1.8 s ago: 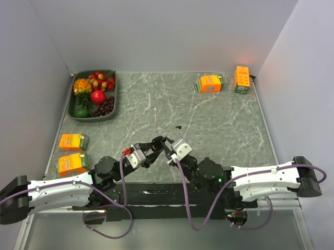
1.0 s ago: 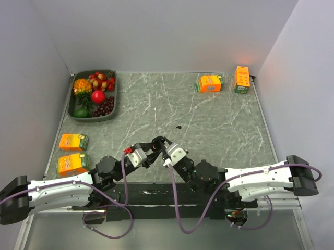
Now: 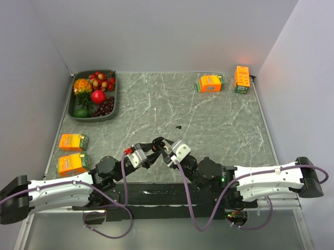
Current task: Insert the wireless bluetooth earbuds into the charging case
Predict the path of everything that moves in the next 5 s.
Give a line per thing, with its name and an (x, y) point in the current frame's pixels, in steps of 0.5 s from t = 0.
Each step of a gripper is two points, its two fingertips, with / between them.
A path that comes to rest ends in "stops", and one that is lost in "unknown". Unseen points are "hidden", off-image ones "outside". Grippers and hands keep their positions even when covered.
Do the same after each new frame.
black charging case: (159, 144) (157, 143) (155, 142) (150, 143) (147, 144) (147, 144) (147, 144) (147, 144) (148, 144) (149, 145) (152, 144)
robot's left gripper: (163, 142)/(166, 147) (162, 141)/(166, 146) (162, 141)/(165, 146) (155, 142)/(158, 148) (152, 143)/(156, 148) (152, 143)/(156, 148) (153, 143)/(156, 148) (152, 143)/(156, 148) (153, 143)/(156, 148) (153, 143)/(156, 148) (157, 144)/(161, 148)
robot's right gripper: (158, 146)/(164, 140) (157, 146)/(170, 133) (179, 116)/(195, 110) (177, 131)/(188, 131) (176, 129)/(184, 133) (177, 126)/(184, 131) (179, 125)/(184, 129) (179, 125)/(182, 127) (179, 126)/(181, 127) (187, 122)/(189, 122) (183, 114)/(185, 113)

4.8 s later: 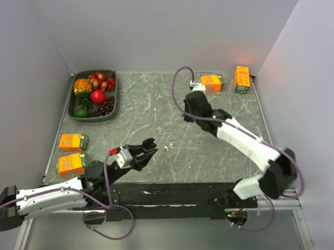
black charging case: (149, 145) (154, 143) (157, 142) (156, 143) stops
robot's left gripper: (154, 144)/(157, 149) (159, 143)/(163, 148) stops
robot's right gripper: (186, 113)/(188, 113) (184, 122)/(186, 121) (170, 138)/(171, 136) (156, 143)/(158, 141) (153, 140)/(155, 138) (152, 140)/(154, 138) (154, 140)/(155, 138) (153, 142)/(155, 140) (153, 144)/(155, 142) (153, 147)/(157, 142) (154, 147)/(167, 132)

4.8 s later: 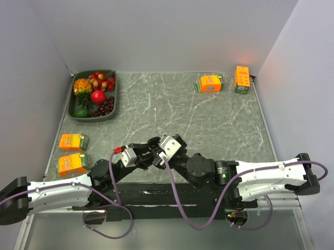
black charging case: (154, 143) (154, 145) (154, 146) (154, 147) (154, 147) (154, 147) (155, 149) (156, 135) (156, 110) stops
robot's left gripper: (160, 142)/(163, 147) (160, 142)/(163, 147) (159, 145)/(162, 151) (160, 147)/(163, 152) (159, 146)/(162, 151) (159, 146)/(162, 151) (160, 146)/(163, 151) (156, 129)/(160, 131) (158, 115)/(161, 114) (160, 113)/(163, 112) (154, 115)/(163, 110)
robot's right gripper: (152, 149)/(163, 135) (165, 133)/(175, 124) (156, 124)/(162, 118) (149, 141)/(154, 135) (153, 141)/(153, 141) (154, 131)/(154, 131) (153, 142)/(153, 142) (180, 122)/(181, 122) (179, 134)/(180, 133) (180, 133)/(181, 132) (182, 131)/(185, 130)

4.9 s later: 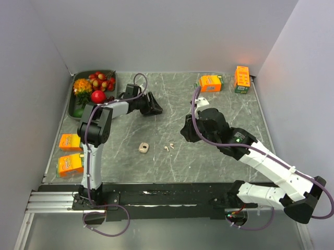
cream charging case: (144, 148) (144, 148) (144, 148) (144, 148) (144, 148) (144, 148) (144, 148) (142, 146) hidden hidden (184, 143)
robot's left gripper: (156, 114)/(162, 110) (146, 111)/(159, 105) (128, 132)/(143, 126) (133, 153)/(147, 144) (135, 152)/(149, 142) (137, 150)/(149, 142) (139, 148)/(146, 145) (137, 144)/(147, 143) (150, 129)/(158, 135) (158, 134)/(158, 135) (148, 121)/(155, 126)
robot's right gripper: (181, 131)/(184, 130) (183, 130)/(187, 128) (187, 137)/(198, 134) (181, 140)/(190, 138) (180, 140)/(190, 138) (179, 141)/(189, 138) (184, 138)/(194, 136) (185, 137)/(195, 135) (185, 137)/(195, 134) (186, 137)/(196, 134) (188, 135)/(200, 133)

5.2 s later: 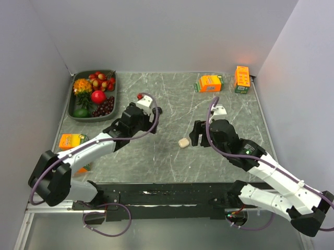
cream charging case: (184, 143) (184, 143) (184, 143) (184, 143) (184, 143) (183, 143) hidden (160, 127) (162, 129) (164, 138) (165, 135)
robot's left gripper: (142, 116)/(158, 122) (152, 127)/(169, 123) (138, 145)/(153, 139) (132, 149)/(147, 143) (131, 151)/(146, 144) (131, 151)/(146, 144) (131, 152)/(145, 145) (134, 134)/(145, 133) (149, 134)/(156, 144) (139, 132)/(149, 141) (132, 135)/(144, 139)
robot's right gripper: (191, 134)/(205, 132) (196, 130)/(206, 131) (178, 143)/(194, 139) (176, 146)/(191, 139) (175, 145)/(188, 138) (177, 145)/(187, 140) (176, 144)/(185, 140) (157, 123)/(161, 118) (157, 129)/(155, 125) (162, 135)/(162, 131) (159, 135)/(165, 136)

